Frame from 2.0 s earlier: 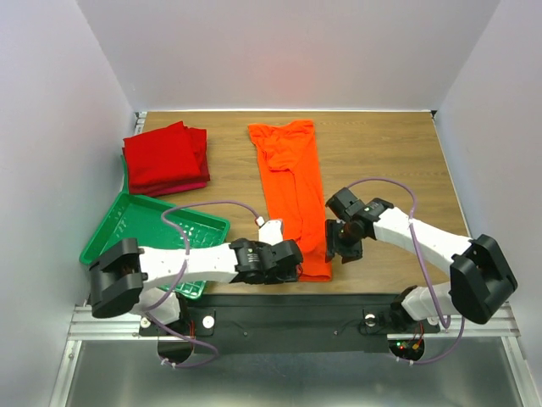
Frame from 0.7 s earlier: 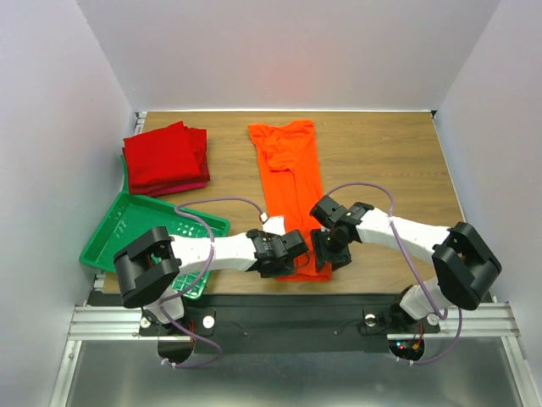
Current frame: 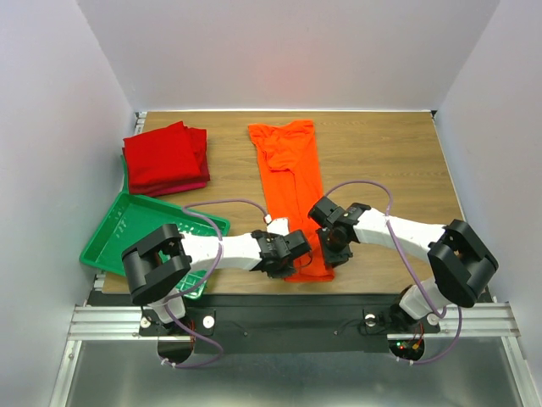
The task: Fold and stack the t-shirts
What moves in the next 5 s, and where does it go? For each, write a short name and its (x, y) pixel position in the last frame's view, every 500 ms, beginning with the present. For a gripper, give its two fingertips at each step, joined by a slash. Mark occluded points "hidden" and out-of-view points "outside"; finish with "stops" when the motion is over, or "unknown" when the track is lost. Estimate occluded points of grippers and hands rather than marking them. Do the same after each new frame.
orange t-shirt: (293, 198) (294, 199) (294, 199) (295, 200) (294, 200) (292, 203) (290, 208) (289, 199) (288, 191) (287, 184) (285, 180)
robot's left gripper: (286, 274)/(286, 274) (285, 275)/(285, 275) (286, 278)/(286, 278) (288, 278)/(288, 278) (287, 279)/(287, 279) (284, 282)/(284, 282) (288, 288)/(288, 288) (277, 258)/(277, 258) (274, 224)/(274, 224) (274, 193)/(274, 193) (265, 193)/(265, 193)
robot's right gripper: (328, 267)/(332, 266) (338, 262)/(338, 262) (345, 264)/(356, 263) (332, 263)/(344, 263) (334, 277)/(344, 277) (335, 277)/(335, 277) (330, 278)/(330, 278) (318, 246)/(318, 246) (312, 213)/(312, 213) (312, 185)/(312, 185) (307, 186)/(307, 186)

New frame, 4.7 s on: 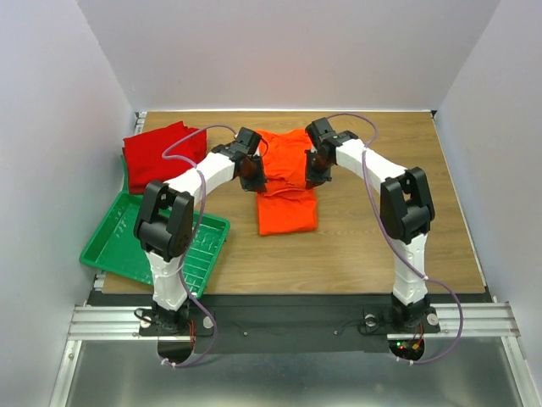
robot's left gripper: (266, 191)/(266, 191) (264, 194)/(264, 193) (242, 158)/(266, 150) (245, 211)/(268, 207) (245, 223)/(263, 220) (252, 229)/(264, 227) (257, 229)/(261, 228) (258, 229)/(262, 229) stops
robot's right gripper: (308, 187)/(308, 187) (306, 184)/(306, 184) (304, 156)/(320, 160) (314, 208)/(327, 211) (308, 218)/(317, 220) (307, 223)/(315, 225) (309, 221)/(316, 223) (305, 215)/(312, 217) (305, 222)/(310, 223) (306, 226)/(306, 226) (318, 224)/(318, 224)

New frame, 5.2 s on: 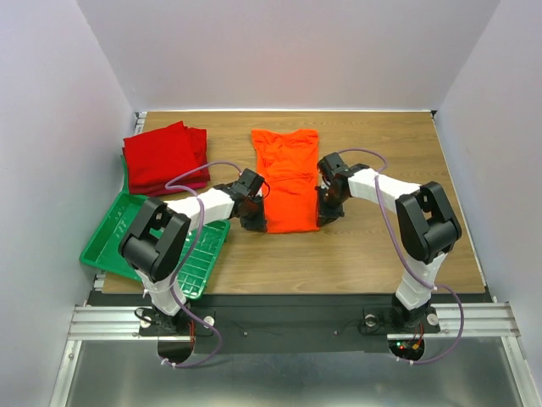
orange t-shirt: (288, 180) (290, 181) (290, 181) (290, 181) (290, 181) (290, 181) (291, 194) (296, 211) (297, 226) (296, 220) (296, 212)
robot's left gripper: (263, 230)/(266, 229) (257, 225)/(273, 223) (256, 235)/(270, 233) (261, 234)/(269, 233) (264, 234)/(271, 233) (269, 234)/(269, 234) (266, 242)/(266, 242) (268, 260)/(268, 260) (272, 279)/(272, 279) (273, 264)/(273, 264) (277, 236)/(277, 236)
robot's right gripper: (320, 224)/(321, 225) (322, 219)/(331, 220) (313, 225)/(325, 226) (313, 227)/(322, 228) (313, 228)/(317, 228) (314, 228)/(315, 228) (318, 239)/(319, 239) (323, 264)/(323, 264) (323, 281)/(324, 282) (317, 258)/(318, 258) (317, 231)/(318, 231)

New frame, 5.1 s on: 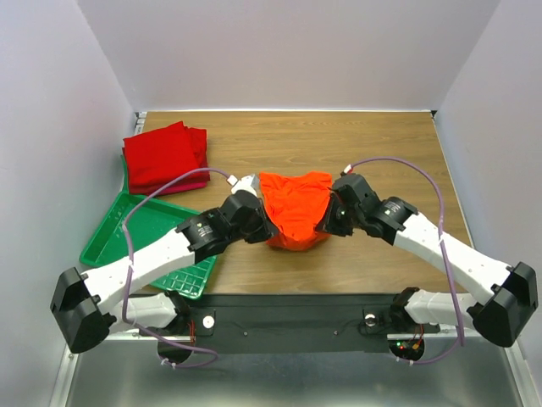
orange t-shirt: (296, 210) (296, 207) (298, 201) (299, 196) (298, 190) (298, 188) (298, 188) (298, 188) (298, 188) (299, 188) (303, 188)
robot's left gripper: (277, 229)/(277, 229) (272, 210)/(272, 210) (272, 195)/(272, 195) (271, 180)/(271, 180) (270, 172)/(270, 172) (256, 145)/(277, 138) (250, 184)/(272, 176) (256, 188)/(276, 179) (261, 196)/(279, 186) (265, 197)/(282, 187) (281, 194)/(297, 185)
robot's right gripper: (318, 227)/(319, 228) (316, 209)/(317, 209) (318, 192)/(319, 193) (318, 176)/(319, 177) (317, 167)/(318, 167) (315, 142)/(336, 148) (317, 166)/(338, 172) (320, 180)/(340, 186) (319, 187)/(338, 194) (316, 187)/(335, 194) (315, 191)/(333, 198)

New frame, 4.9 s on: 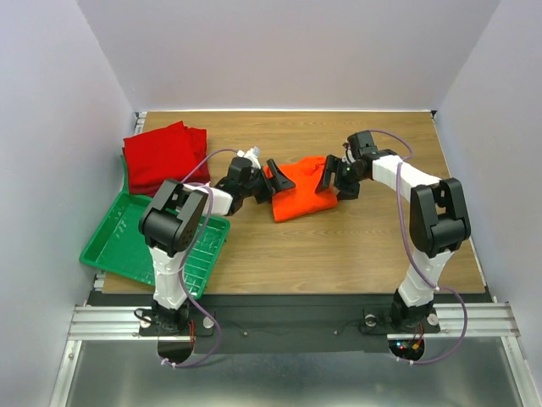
orange t-shirt: (302, 188) (307, 187) (309, 186) (304, 182) (276, 170) (247, 153) (210, 132) (172, 125) (166, 142) (163, 152) (163, 152)
robot's left gripper: (279, 194)/(295, 185) (288, 192)/(301, 184) (296, 190)/(308, 183) (301, 188)/(302, 188) (269, 171)/(270, 170) (247, 146)/(248, 146) (206, 125)/(208, 125) (168, 121)/(170, 120) (156, 145)/(158, 144) (132, 157)/(157, 144) (111, 170)/(139, 153)
robot's right gripper: (315, 191)/(334, 198) (314, 195)/(332, 203) (313, 196)/(330, 204) (312, 195)/(329, 203) (317, 193)/(335, 201) (318, 200)/(336, 208) (318, 203)/(335, 210) (317, 204)/(335, 211) (317, 204)/(335, 211) (317, 201)/(335, 207) (320, 197)/(340, 204)

